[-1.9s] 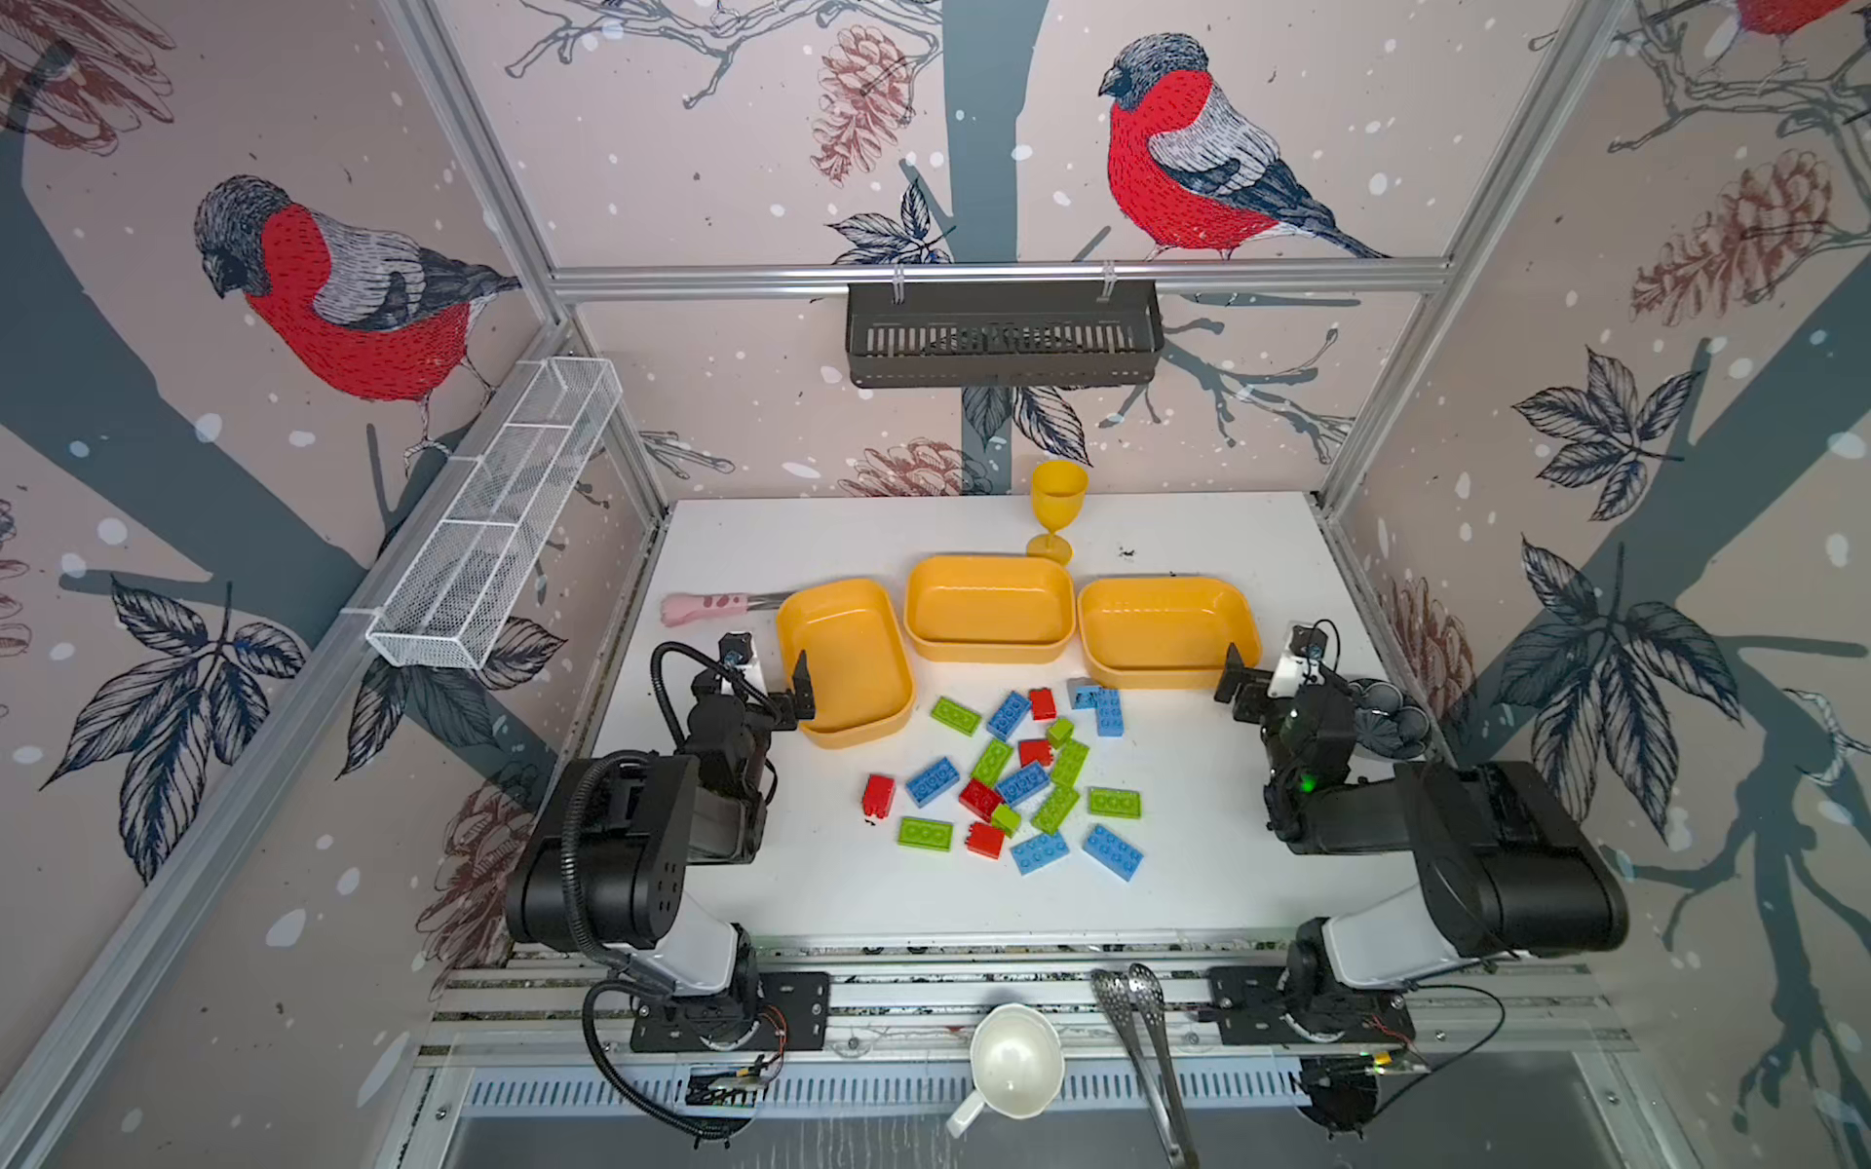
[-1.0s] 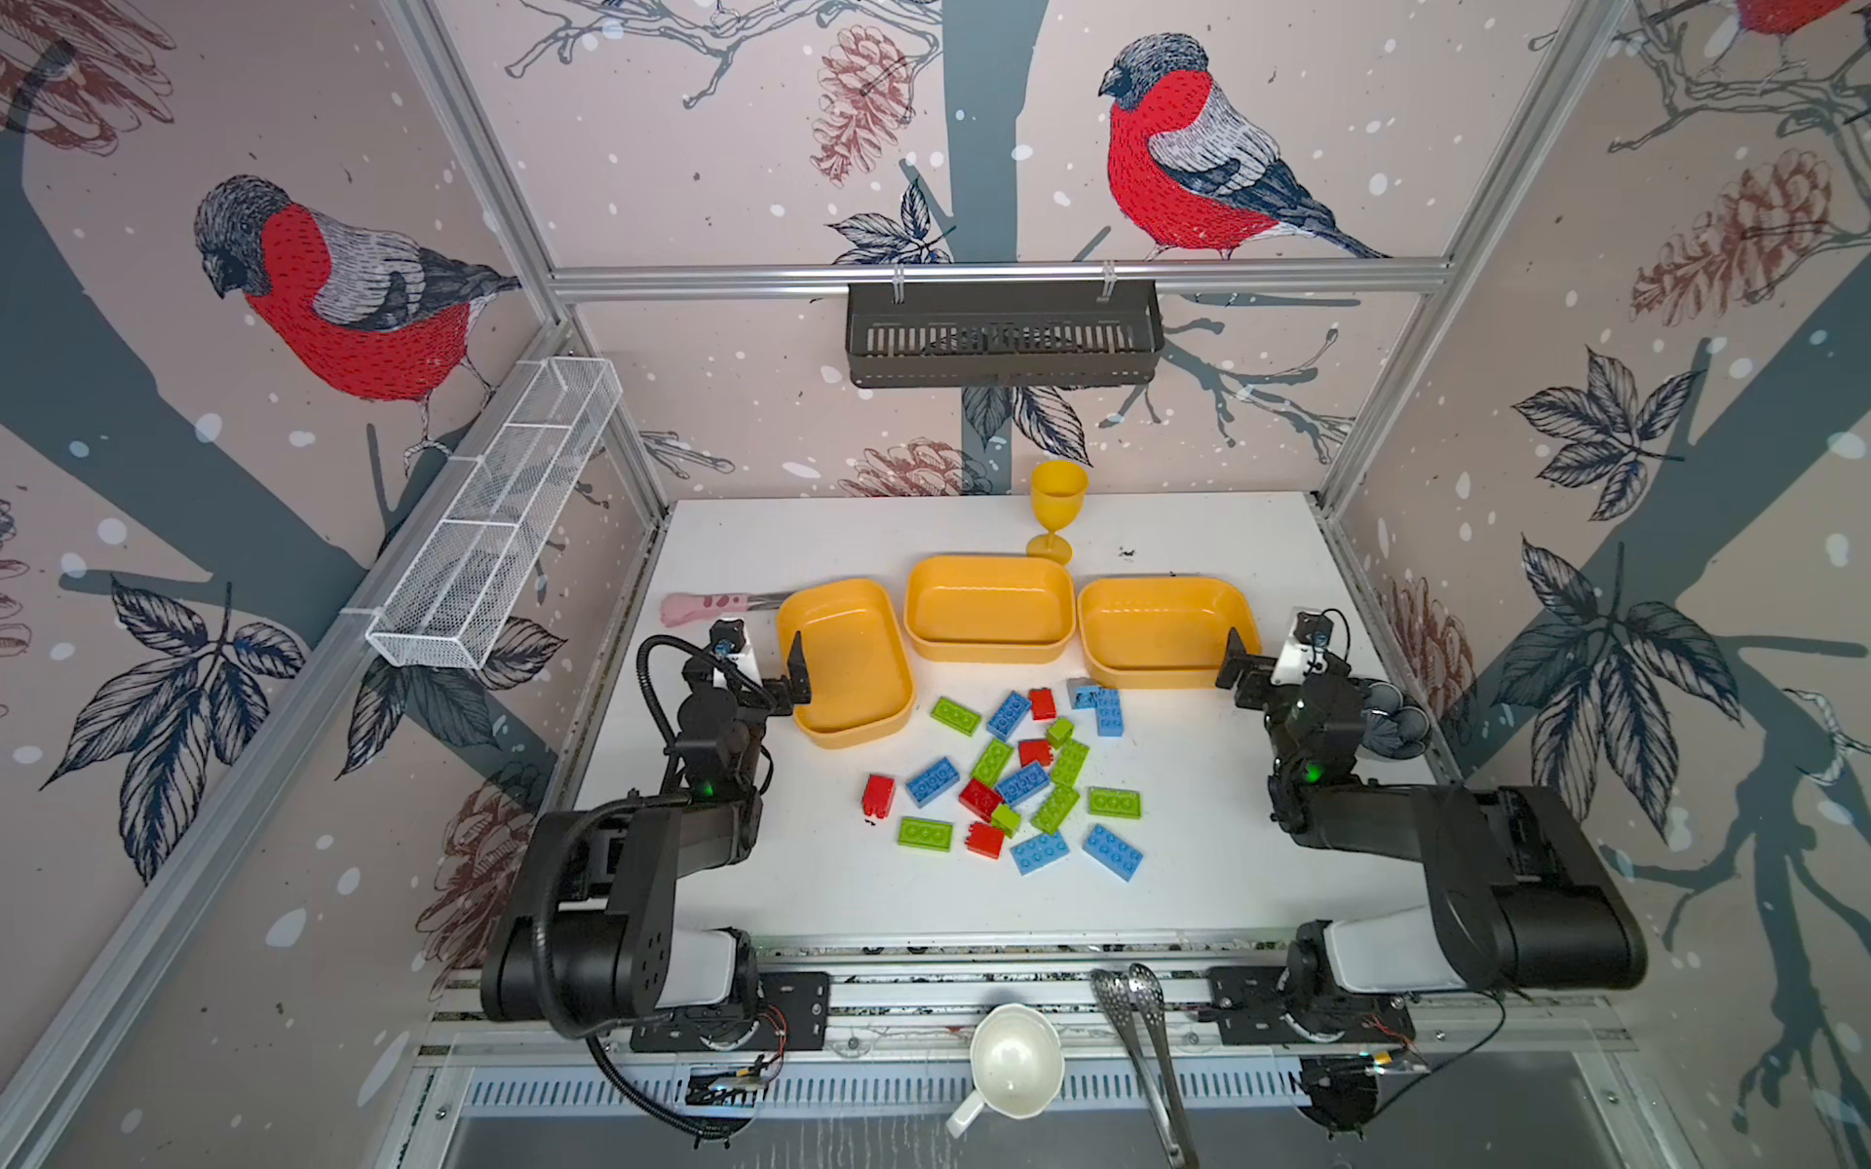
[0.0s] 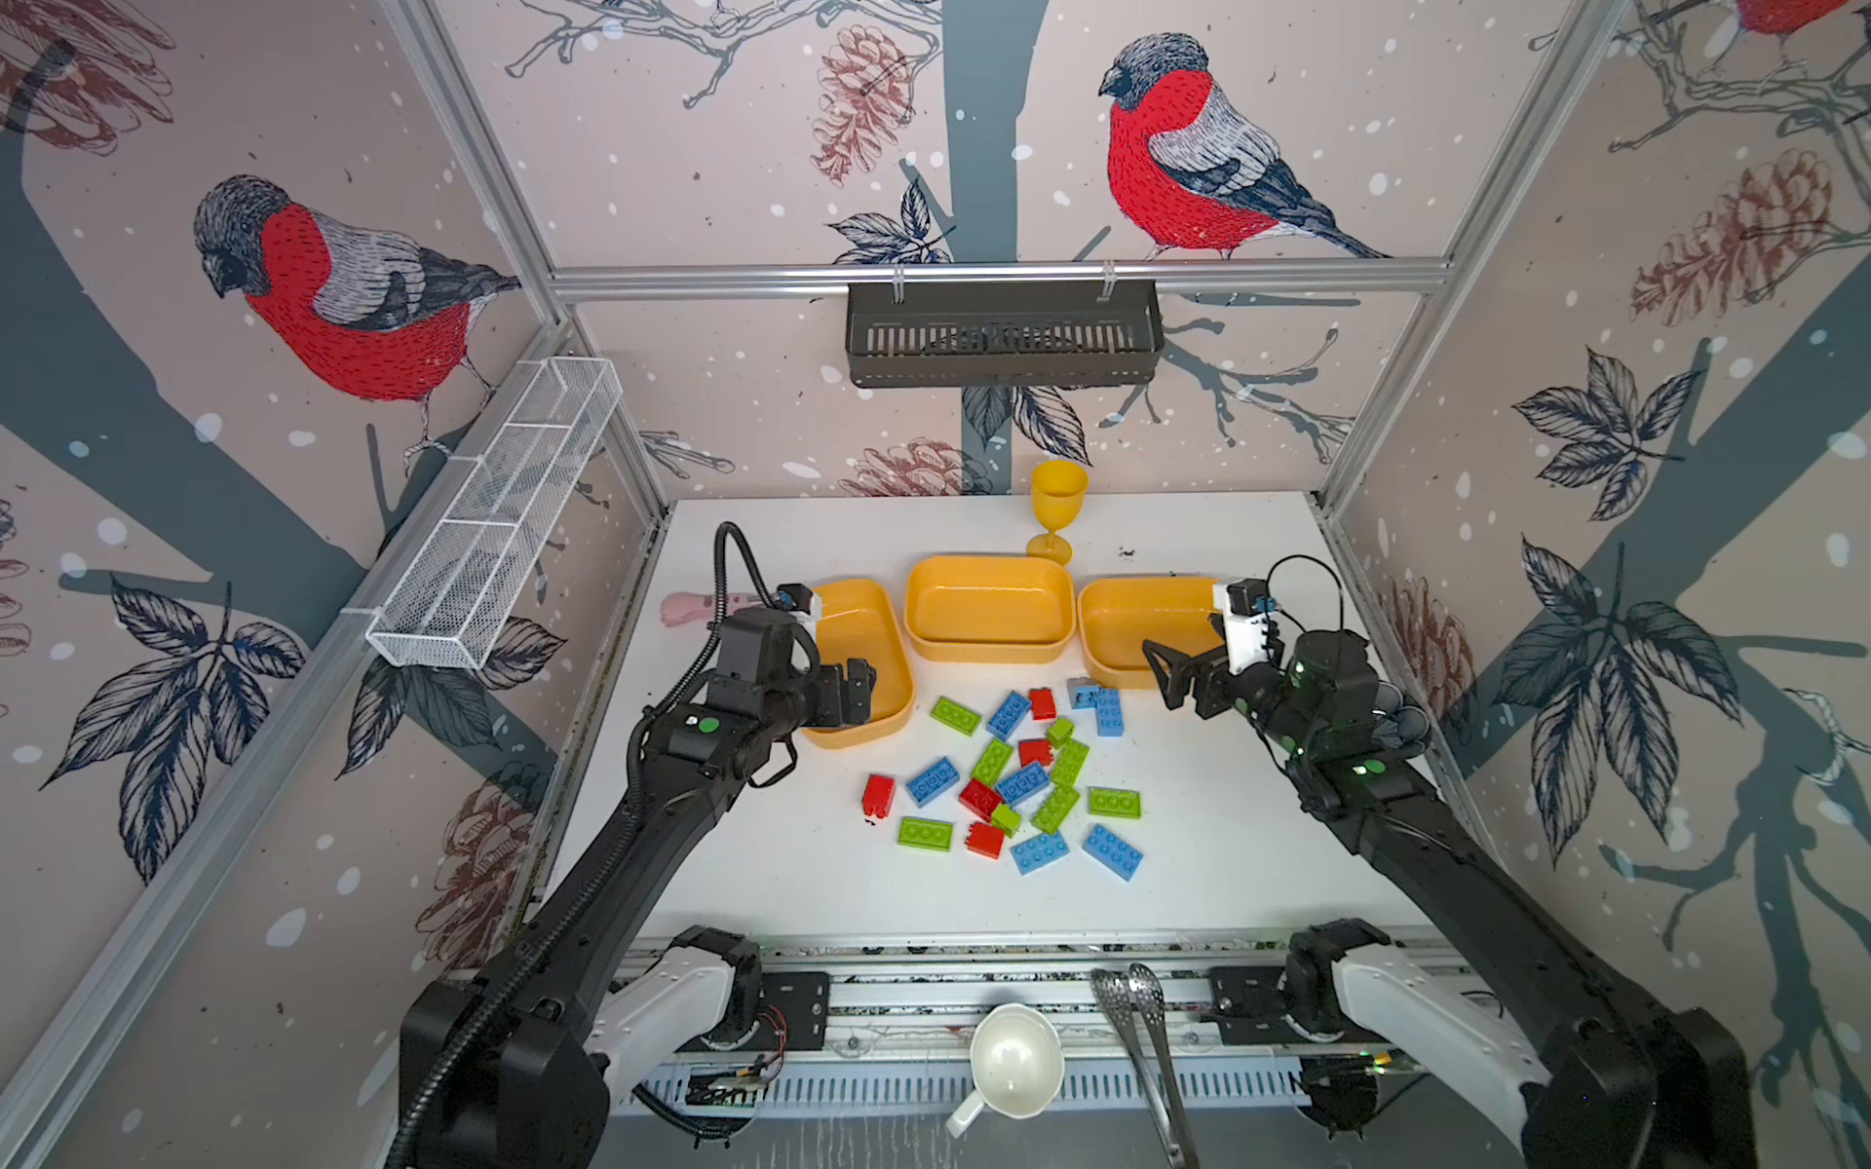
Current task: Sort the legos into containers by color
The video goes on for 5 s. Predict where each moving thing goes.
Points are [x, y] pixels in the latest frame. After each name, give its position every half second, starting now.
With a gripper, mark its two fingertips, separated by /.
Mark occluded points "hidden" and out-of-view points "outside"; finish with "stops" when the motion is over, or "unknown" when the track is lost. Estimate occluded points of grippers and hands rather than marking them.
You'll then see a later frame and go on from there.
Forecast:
red lego brick: [877, 795] hidden hidden hidden hidden hidden hidden hidden hidden [833, 628] hidden
robot's left gripper: [806, 675]/[875, 675] [846, 775]/[906, 776] [852, 790]/[898, 792] [871, 791]/[894, 794] [869, 684]/[895, 683] [810, 643]/[834, 640] [800, 627]/[851, 620] [877, 683]/[932, 694] [909, 761]/[951, 783] [923, 775]/[940, 786] [943, 649]/[964, 657]
robot's right gripper: [1145, 645]/[1209, 620] [1105, 713]/[1157, 672] [1096, 744]/[1145, 700] [1098, 750]/[1148, 706] [1087, 744]/[1129, 695] [1064, 761]/[1094, 706] [1063, 759]/[1097, 703] [1078, 740]/[1116, 688] [1089, 747]/[1127, 695] stops

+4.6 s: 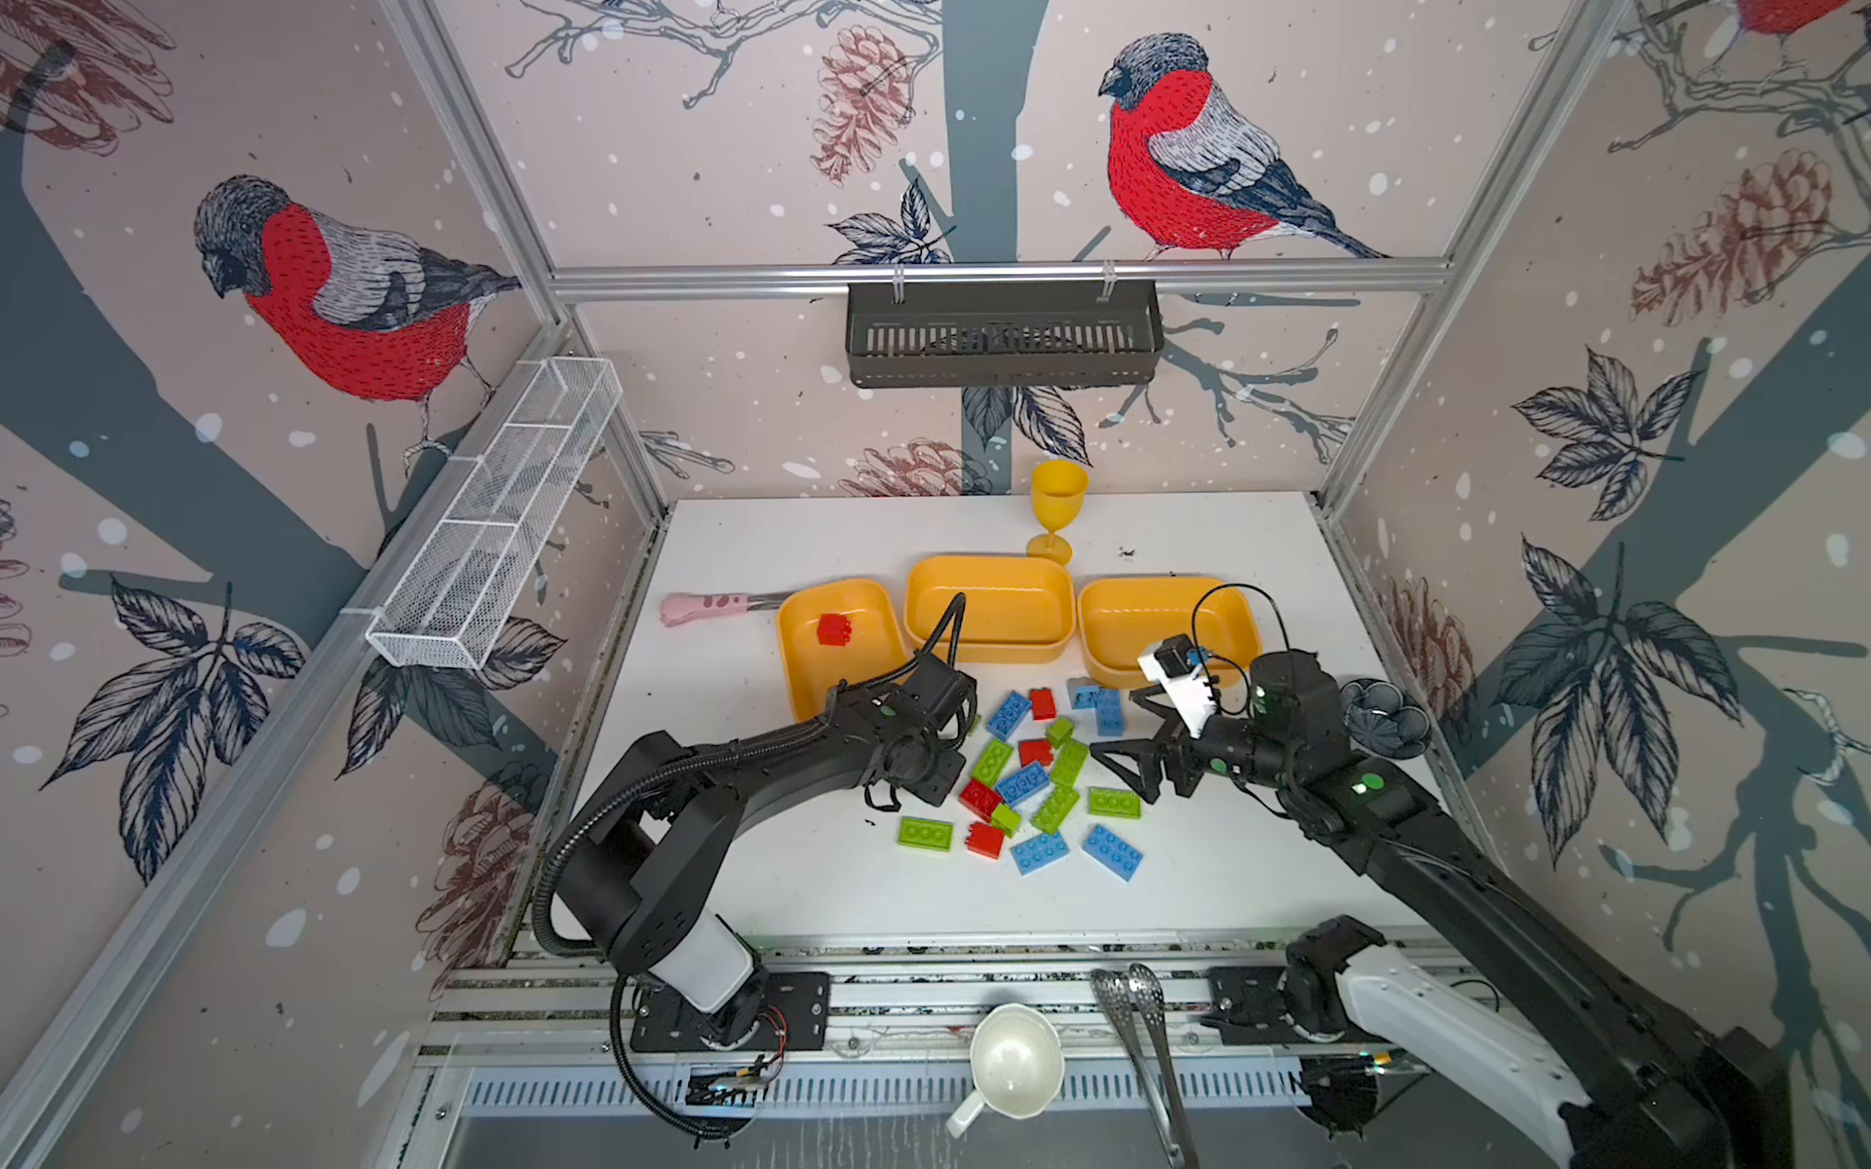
blue lego brick: hidden hidden [944, 622] [982, 614] hidden hidden [982, 614] hidden hidden [982, 614] hidden
green lego brick: [956, 713] [956, 713] [956, 713] [956, 713] hidden hidden hidden hidden hidden hidden [1117, 646]
robot's left gripper: [926, 764]/[944, 776] [935, 623]/[956, 630] [923, 586]/[959, 591] [919, 634]/[972, 630] [944, 708]/[987, 679] [941, 721]/[974, 691] [945, 725]/[967, 706] [960, 669]/[977, 657] [1053, 598]/[1074, 595] [1099, 605]/[1146, 608] [1037, 627]/[1093, 648]
robot's right gripper: [1093, 748]/[1131, 698] [1097, 737]/[1136, 689] [1097, 730]/[1137, 683] [1098, 727]/[1138, 680] [1099, 734]/[1137, 686] [1102, 742]/[1140, 694] [1102, 744]/[1140, 696] [1110, 730]/[1151, 685] [1127, 710]/[1173, 670] [1142, 705]/[1192, 668] [1141, 706]/[1191, 669]

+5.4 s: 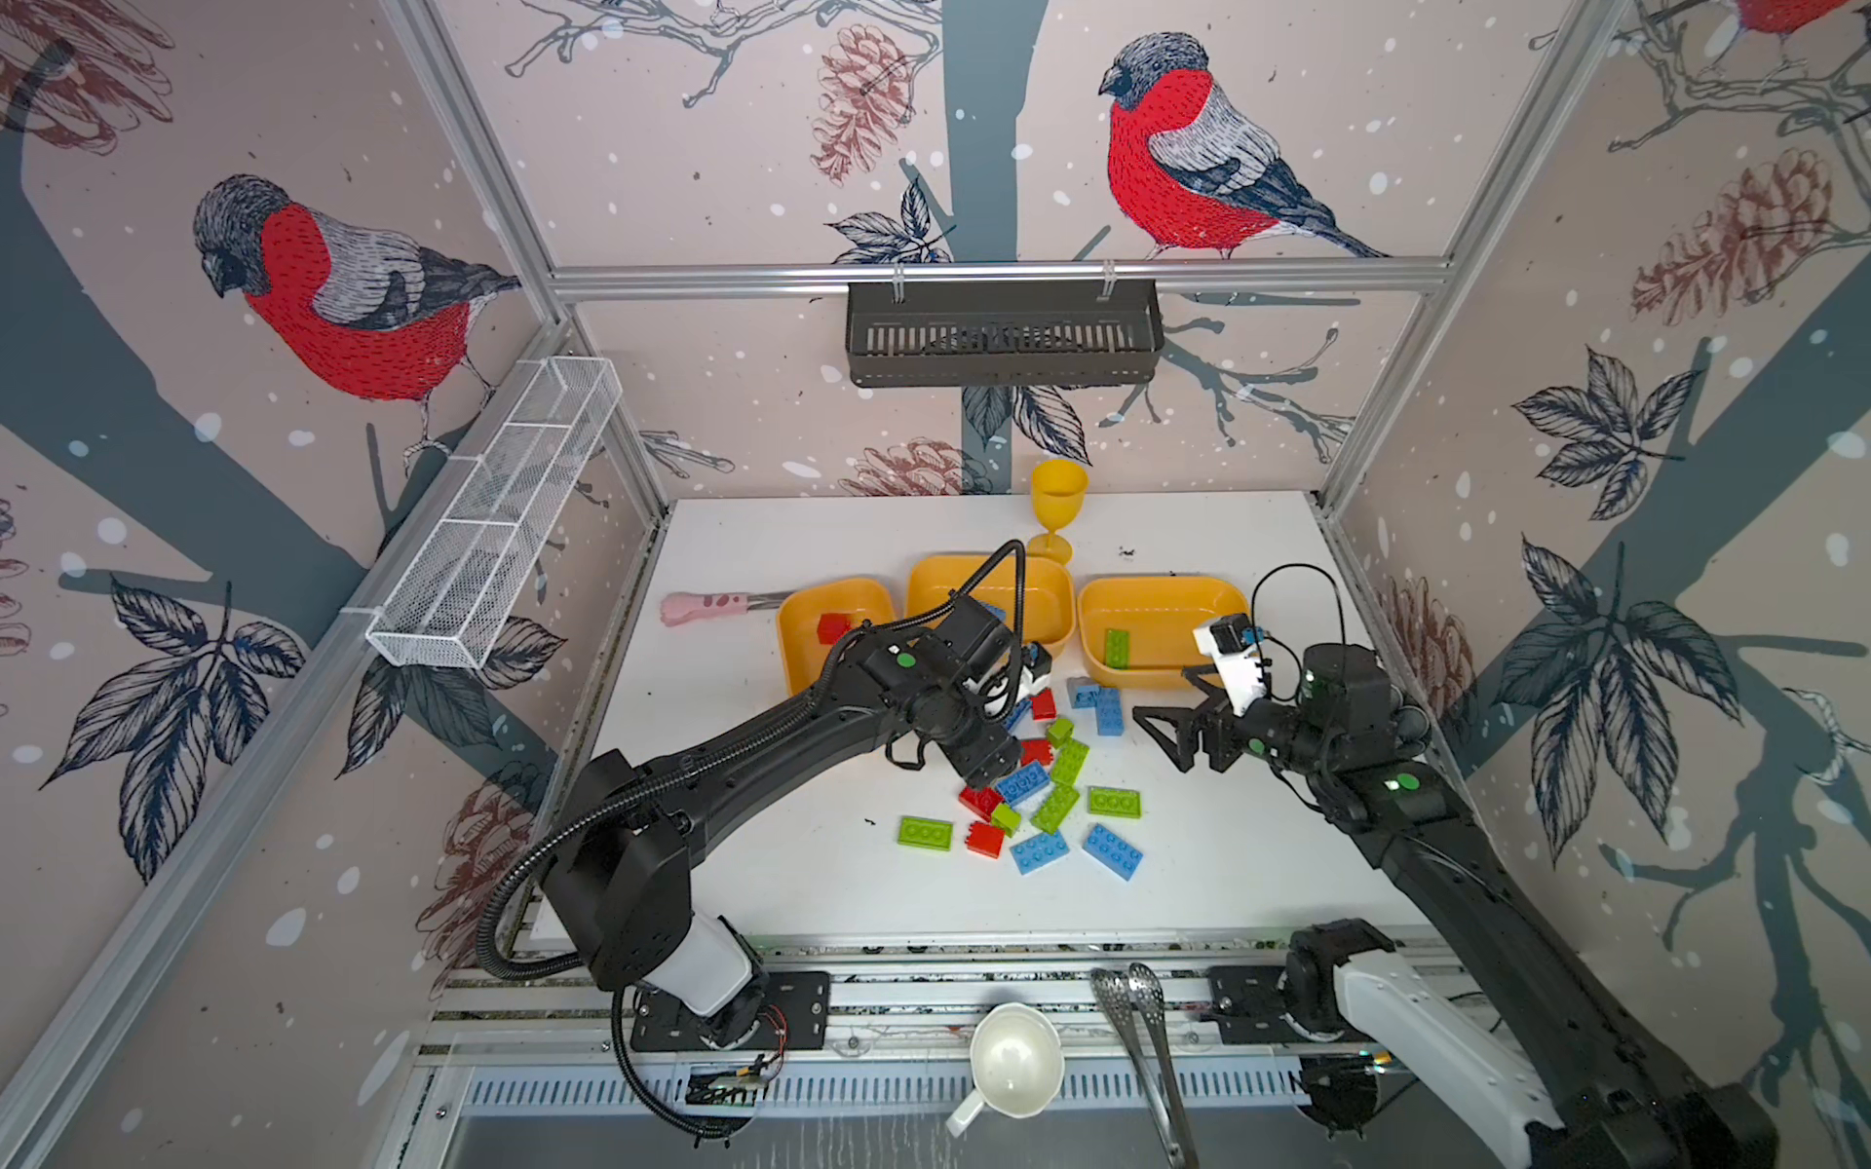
green lego brick: [924, 833] hidden hidden hidden hidden hidden hidden [1114, 625] stops
robot's left gripper: [976, 722]/[1011, 769] [930, 795]/[948, 851] [923, 811]/[931, 853] [944, 792]/[950, 815] [1044, 638]/[1060, 656] [1111, 598]/[1130, 607] [1094, 577]/[1141, 596] [1007, 647]/[1057, 672] [983, 698]/[1026, 723] [999, 700]/[1018, 711] [994, 603]/[1015, 611]

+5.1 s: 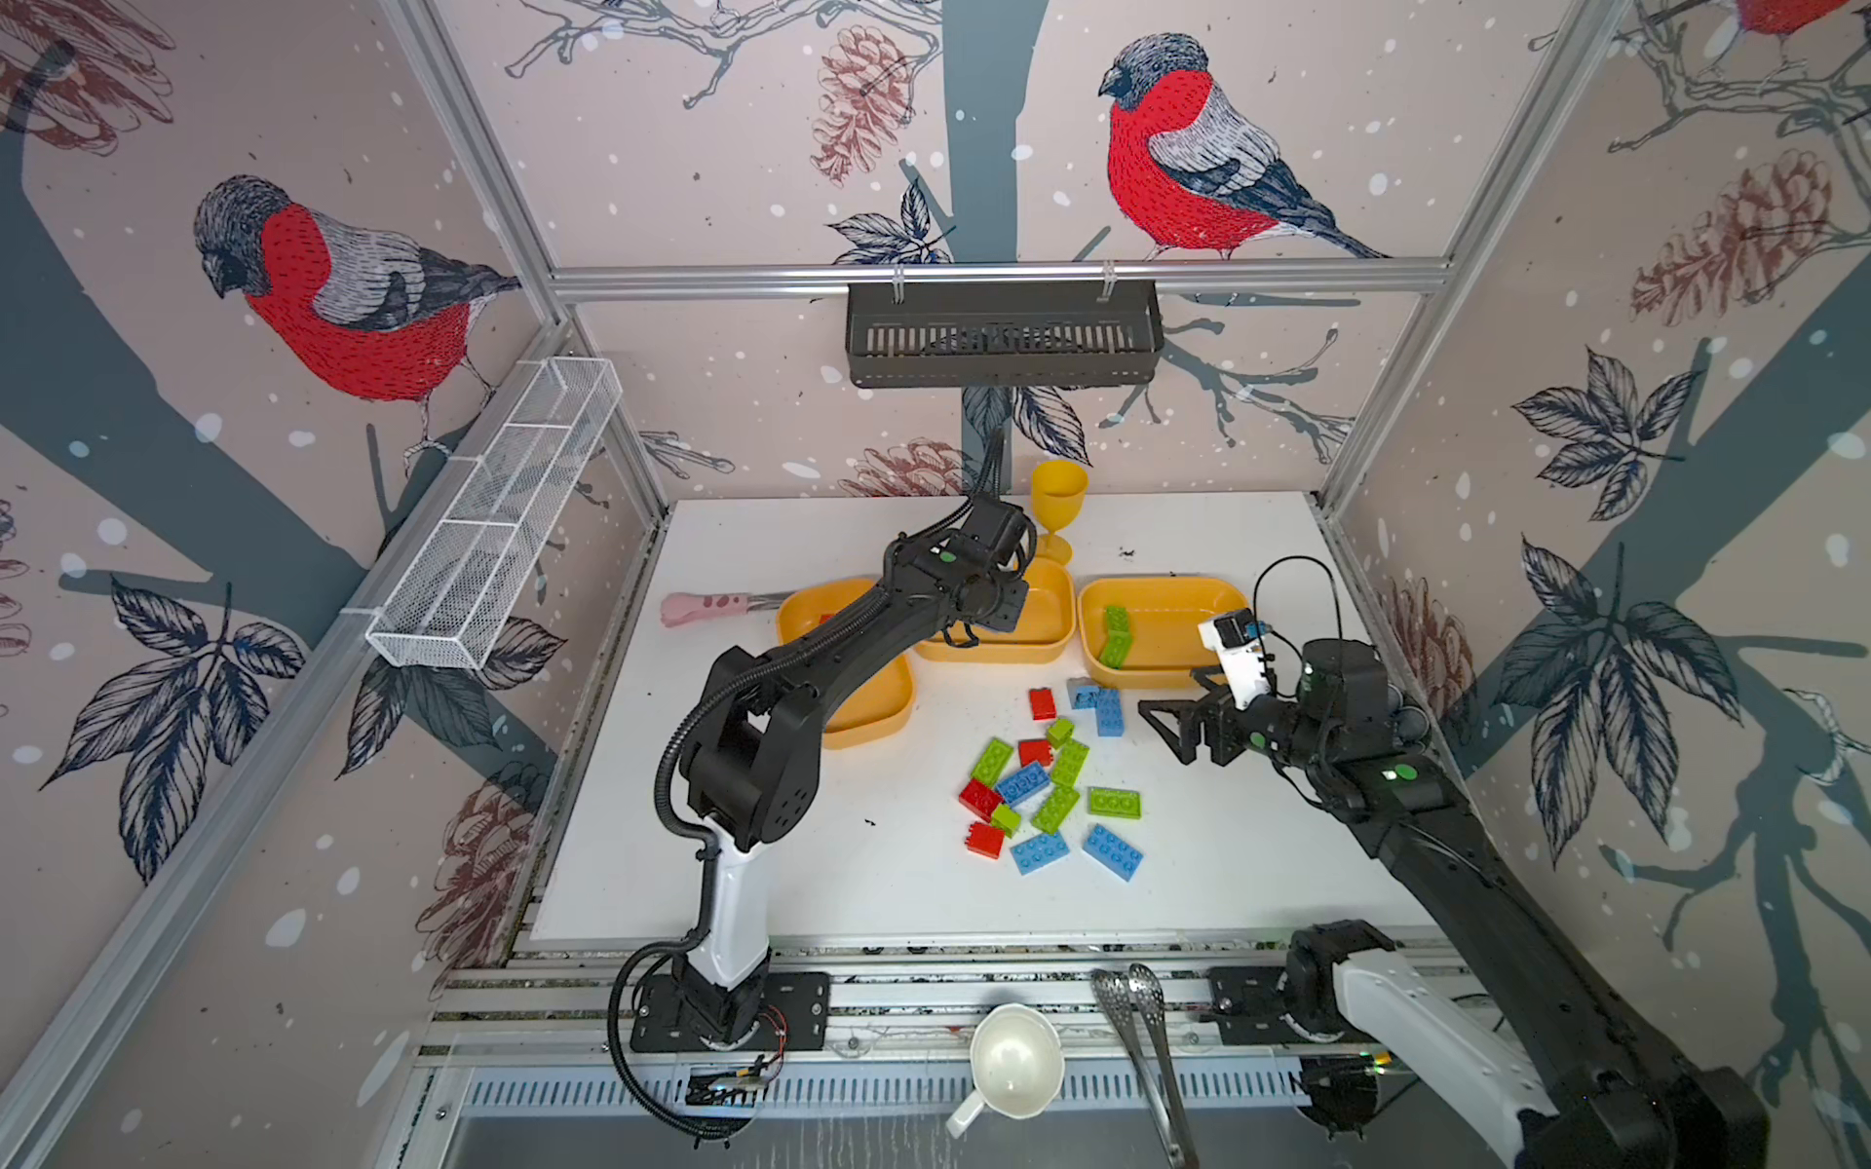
green lego brick: [991, 760] [991, 760] [991, 760] [991, 760] hidden hidden hidden hidden hidden hidden [1099, 637]
robot's left gripper: [985, 595]/[1007, 602] [936, 586]/[969, 593] [948, 591]/[999, 603] [974, 713]/[1021, 729] [976, 755]/[1015, 772] [991, 755]/[1011, 764] [1063, 633]/[1084, 639] [1101, 605]/[1121, 608] [1095, 612]/[1130, 619] [1059, 630]/[1106, 643] [955, 759]/[1008, 749]

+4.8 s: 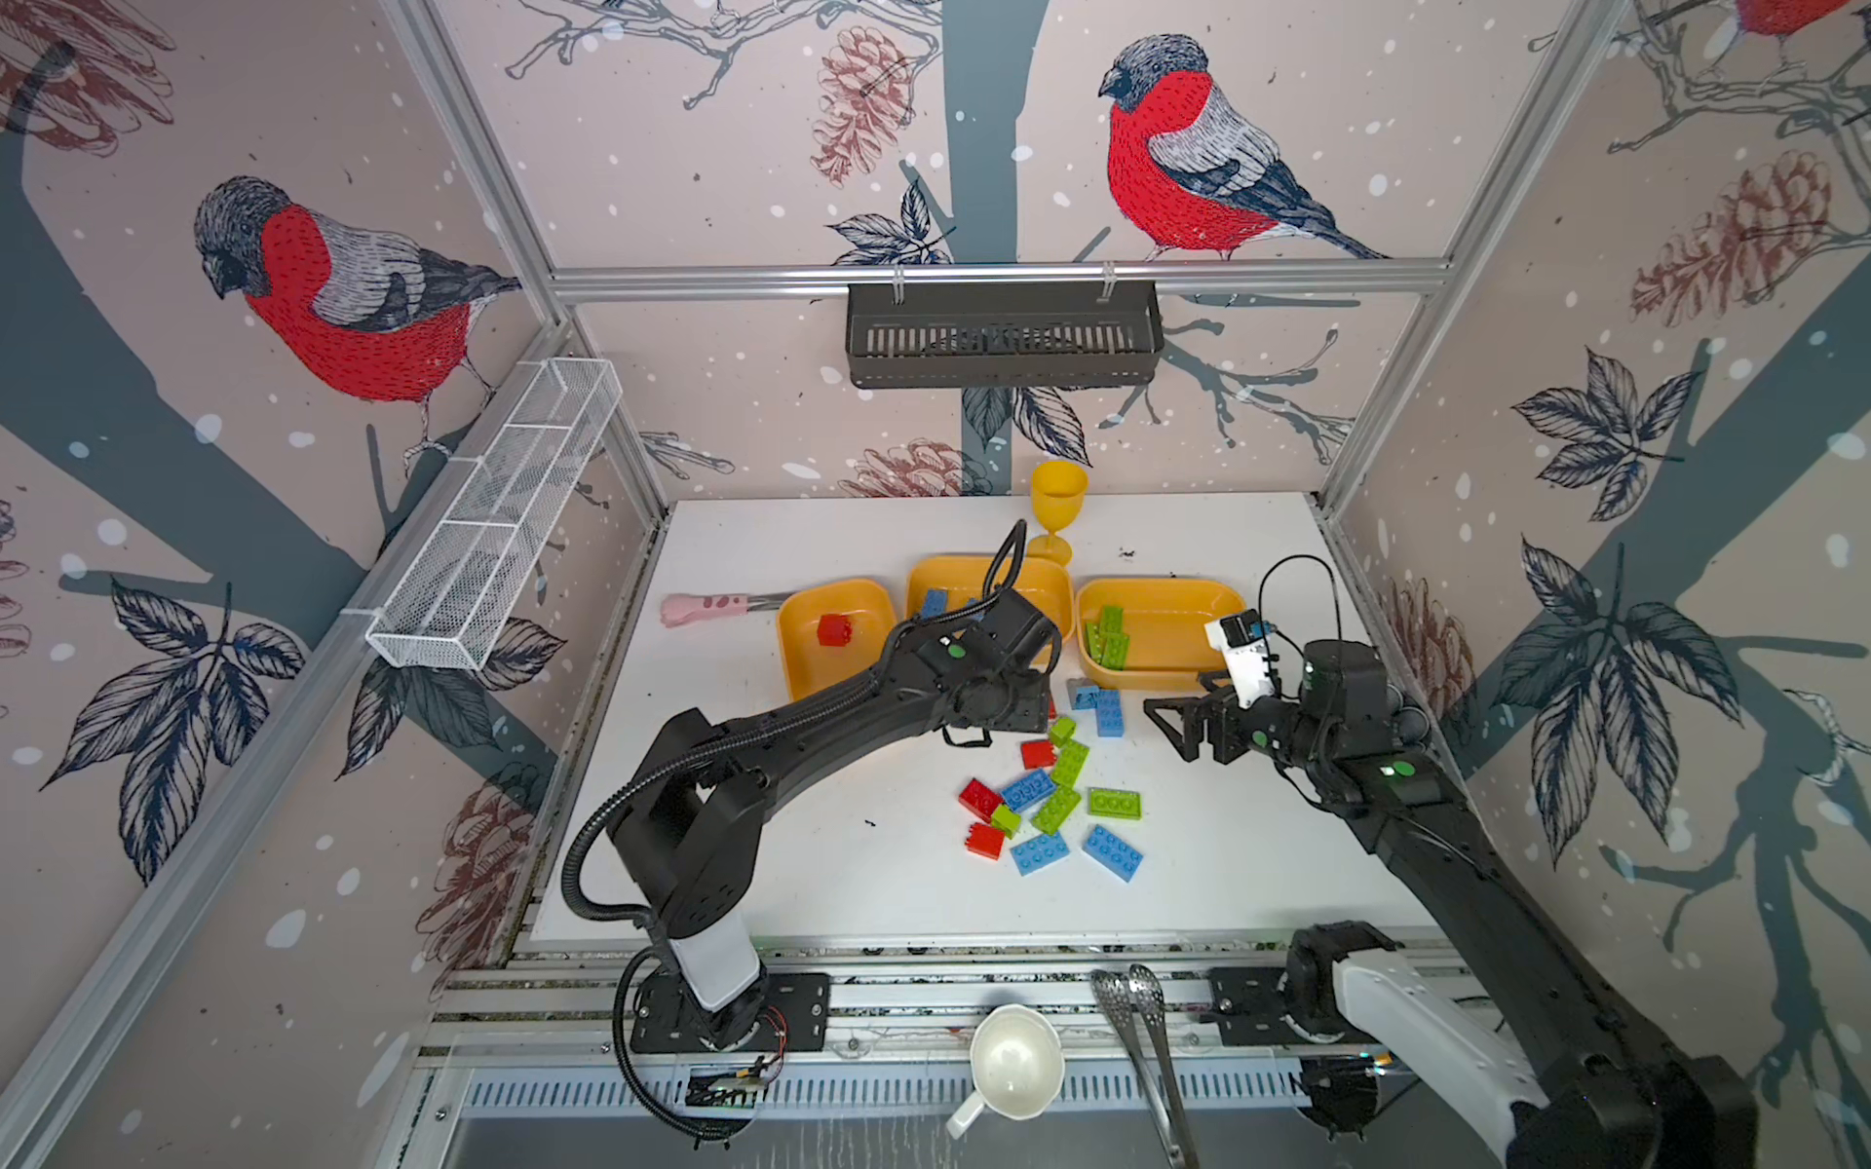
red lego brick: [979, 798] [979, 798] hidden hidden hidden hidden [813, 658] stops
robot's left gripper: [989, 705]/[1041, 708] [949, 788]/[995, 762] [965, 805]/[995, 780] [972, 803]/[988, 791] [922, 710]/[943, 702] [806, 637]/[827, 635] [800, 627]/[856, 620] [887, 750]/[942, 724] [954, 835]/[990, 789] [967, 858]/[992, 817] [978, 856]/[988, 838]
robot's right gripper: [1146, 705]/[1198, 679] [1121, 730]/[1167, 699] [1113, 742]/[1157, 711] [1114, 744]/[1159, 712] [1112, 737]/[1155, 706] [1101, 732]/[1144, 699] [1095, 729]/[1137, 697] [1095, 717]/[1137, 686] [1100, 725]/[1143, 694] [1104, 758]/[1141, 720] [1102, 782]/[1131, 732]

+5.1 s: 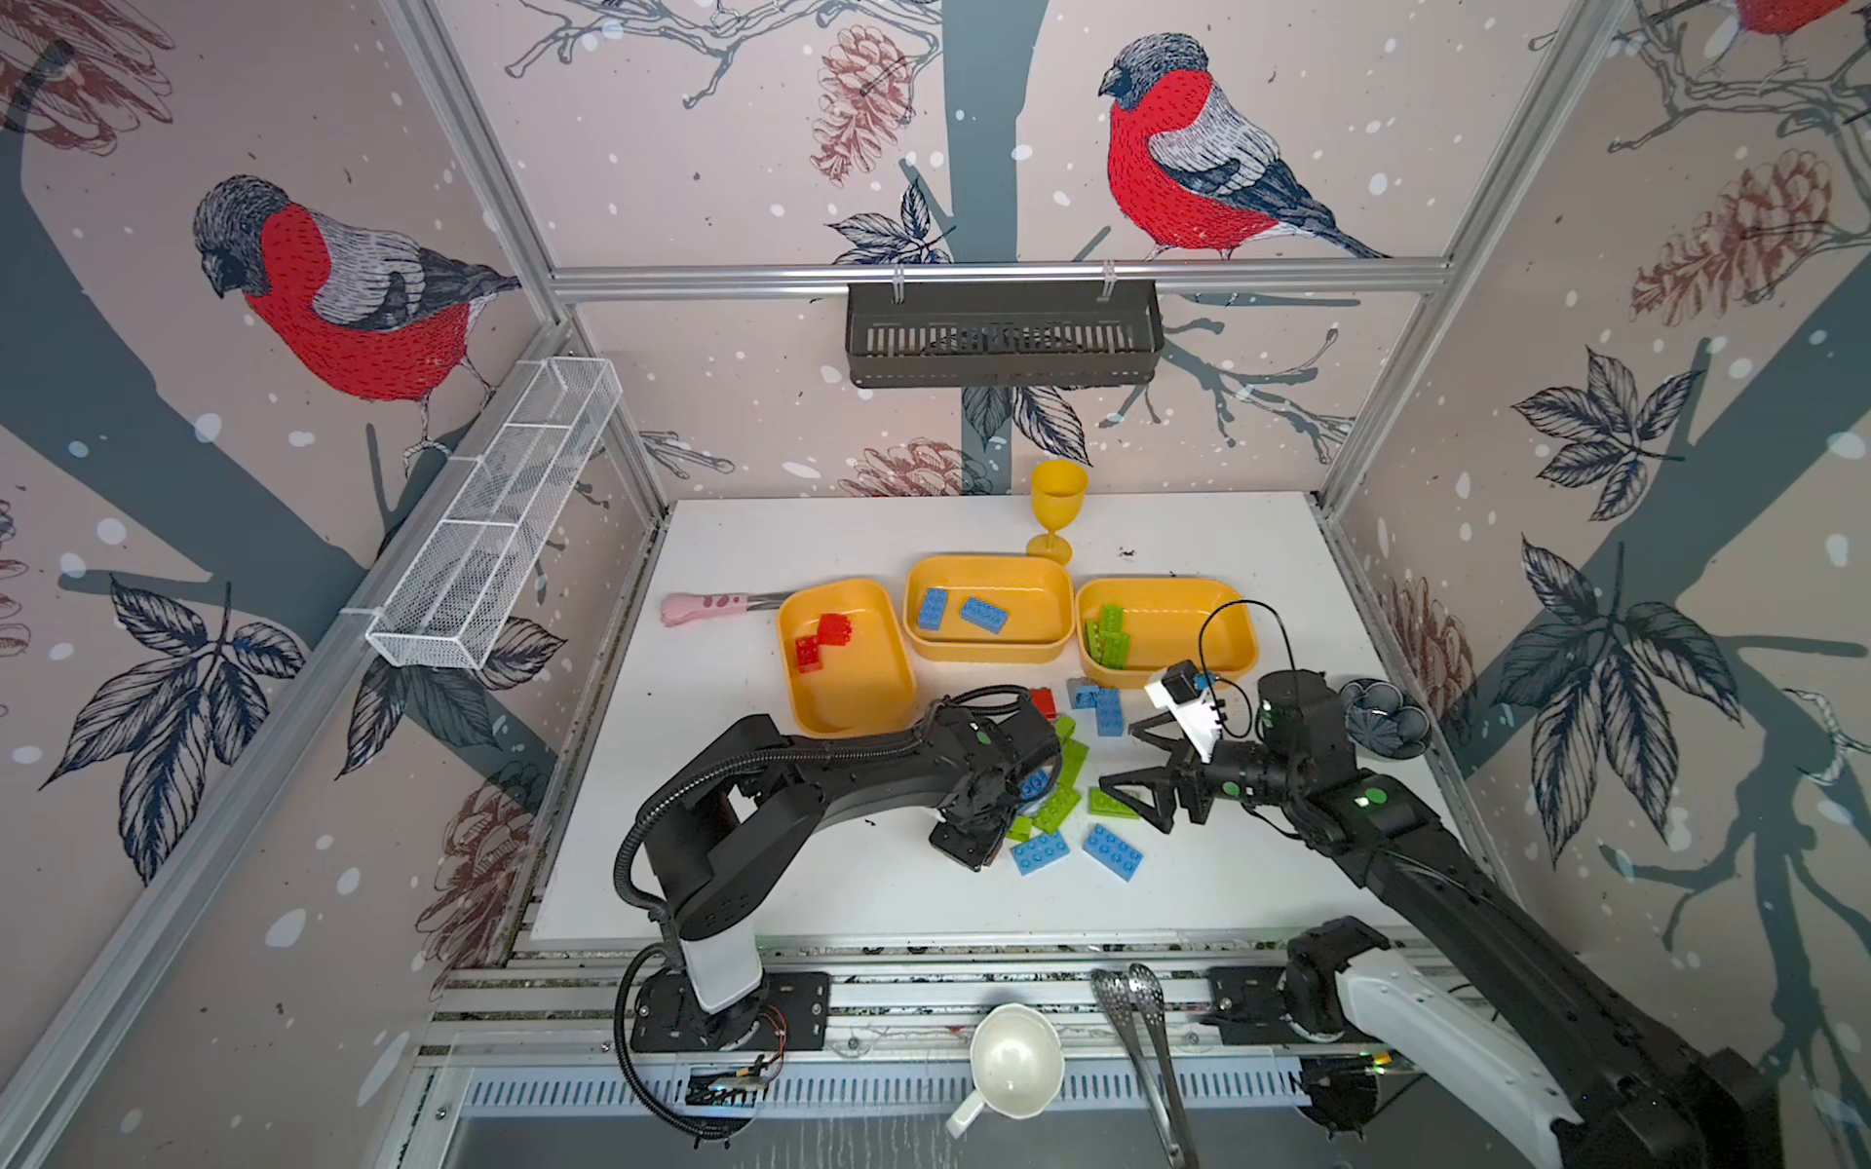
blue lego brick: [1026, 789] [1026, 789] [1026, 789] [1026, 789] [1026, 789] [1026, 789] hidden hidden hidden hidden [950, 622]
robot's left gripper: [978, 854]/[988, 837] [895, 737]/[911, 717] [810, 663]/[831, 653] [802, 656]/[852, 637] [902, 686]/[963, 677] [991, 754]/[1041, 783] [1007, 772]/[1037, 801] [1016, 775]/[1033, 792] [987, 668]/[1007, 680] [953, 579]/[974, 582] [949, 598]/[971, 599]
robot's right gripper: [1102, 782]/[1131, 732] [1089, 778]/[1115, 723] [1070, 768]/[1095, 711] [1070, 762]/[1098, 705] [1082, 744]/[1115, 690] [1101, 742]/[1137, 690] stops

